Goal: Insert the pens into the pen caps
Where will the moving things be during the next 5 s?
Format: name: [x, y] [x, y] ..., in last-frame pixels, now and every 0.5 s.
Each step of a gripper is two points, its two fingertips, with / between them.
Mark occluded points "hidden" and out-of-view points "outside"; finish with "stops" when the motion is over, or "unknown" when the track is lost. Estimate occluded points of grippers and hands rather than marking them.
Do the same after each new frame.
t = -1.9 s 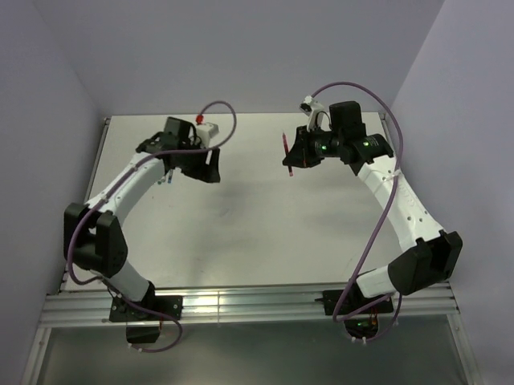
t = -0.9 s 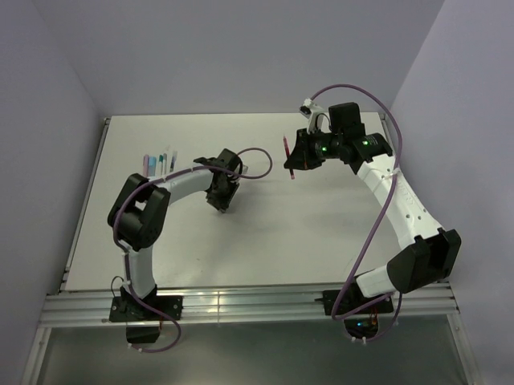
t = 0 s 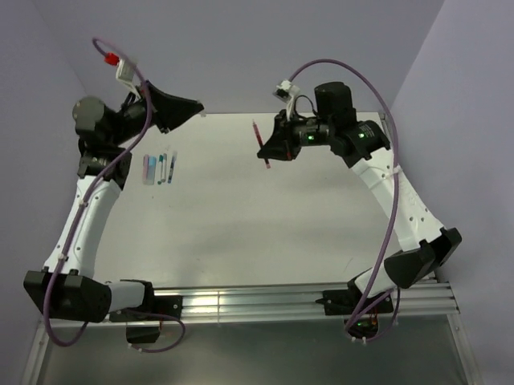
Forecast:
red pen: [261, 144] [233, 166] [228, 169] [227, 171] [224, 173] [226, 174] [228, 173] [229, 171] [225, 167] [215, 146] [210, 141]
clear pen cap: [201, 109] [197, 118] [207, 127] [210, 131] [212, 138] [212, 139] [211, 138] [212, 139] [211, 134] [191, 103] [185, 91]
robot's left gripper: [201, 104]/[201, 104] [195, 113]/[195, 113] [206, 123]/[205, 123] [208, 126]/[208, 126] [211, 133]/[210, 133] [212, 134]/[211, 134] [209, 133]/[209, 133] [211, 136]/[211, 136] [209, 128]/[209, 128] [186, 99]/[186, 100] [182, 88]/[182, 88]
robot's right gripper: [258, 154]/[259, 154] [231, 177]/[231, 176] [226, 180]/[227, 179] [225, 182]/[225, 181] [223, 183]/[224, 182] [224, 186]/[225, 185] [227, 184]/[227, 183] [228, 183]/[228, 182] [223, 178]/[223, 177] [211, 155]/[211, 155] [207, 153]/[207, 152]

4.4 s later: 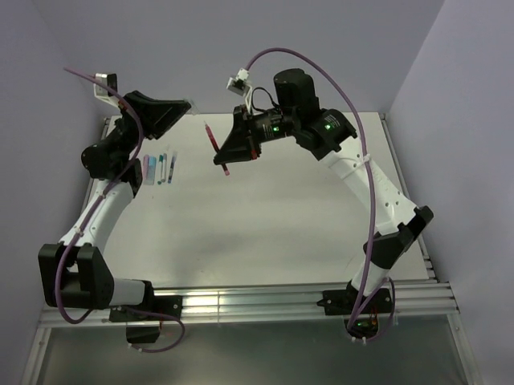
red pen: [216, 148] [211, 142] [210, 144] [211, 146] [211, 148] [213, 149] [214, 151] [213, 147] [214, 133] [218, 137] [215, 144]
clear pen cap: [192, 107] [187, 94] [189, 98] [196, 108] [200, 114] [203, 119] [205, 124] [205, 120] [205, 107] [210, 113] [206, 120]
robot's left gripper: [188, 102]/[188, 102] [183, 90]/[183, 90] [187, 97]/[186, 97] [192, 103]/[192, 103] [196, 107]/[196, 107] [199, 115]/[199, 115] [203, 122]/[203, 122] [205, 125]/[204, 127] [206, 133]/[201, 141] [188, 111]/[188, 129] [189, 96]/[191, 106]
robot's right gripper: [214, 161]/[214, 160] [207, 152]/[208, 151] [208, 157]/[208, 157] [209, 158]/[209, 157] [208, 160]/[209, 160] [209, 161]/[209, 161] [211, 163]/[211, 162] [211, 163]/[211, 162] [210, 145]/[211, 144] [216, 146]/[216, 145] [212, 156]/[212, 155]

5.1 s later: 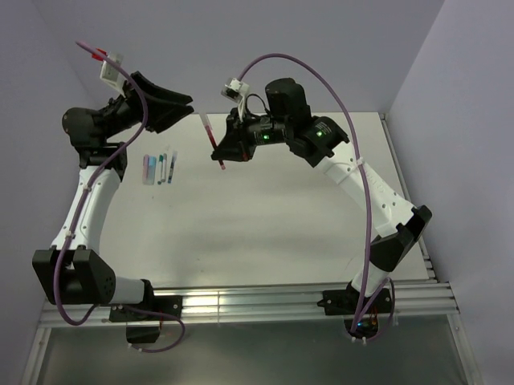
red pen: [214, 146] [214, 147] [215, 149] [221, 159] [221, 163] [227, 163] [228, 164] [229, 168] [231, 170] [231, 170] [225, 160]
clear pen cap: [205, 121] [205, 123] [206, 126] [208, 135] [209, 139] [213, 139] [214, 140] [215, 145] [216, 147] [218, 146] [214, 135]
robot's left gripper: [190, 97]/[192, 106] [205, 103]/[205, 110] [209, 110]/[209, 111] [211, 121]/[210, 122] [212, 125]/[211, 125] [214, 125]/[213, 125] [216, 125]/[216, 125] [216, 131]/[215, 131] [218, 131]/[218, 131] [219, 134]/[219, 135] [219, 127]/[218, 129]
robot's right gripper: [212, 156]/[212, 155] [211, 158]/[212, 157] [211, 159]/[212, 158] [219, 168]/[219, 167] [219, 173]/[219, 173] [225, 170]/[225, 170] [225, 171]/[225, 171] [226, 176]/[226, 175] [228, 175]/[228, 175] [228, 179]/[228, 179] [222, 171]/[223, 171]

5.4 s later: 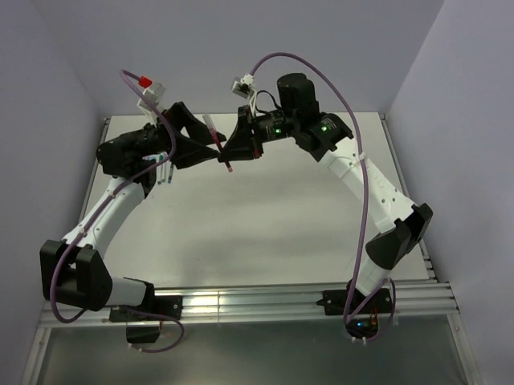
red pen: [221, 148] [224, 143] [219, 140] [217, 138] [197, 135] [181, 151] [176, 168] stops
clear pen cap: [209, 124] [215, 118] [211, 113] [210, 112] [195, 113] [181, 134] [178, 155] stops
robot's left gripper: [224, 136]/[218, 150] [213, 124]/[211, 132] [217, 127]/[216, 134] [215, 129]/[215, 129] [202, 106]/[202, 106] [179, 152]/[180, 152] [176, 164]/[177, 164] [177, 164]/[177, 164] [175, 165]/[179, 164] [164, 129]/[189, 130] [176, 138]/[200, 143]
robot's right gripper: [218, 157]/[218, 156] [220, 152]/[220, 151] [214, 149]/[214, 148] [212, 149]/[213, 148] [230, 152]/[239, 143] [244, 149]/[256, 139] [245, 154]/[257, 145] [244, 156]/[256, 147] [244, 157]/[256, 149] [250, 153]/[267, 142] [283, 169]/[306, 161]

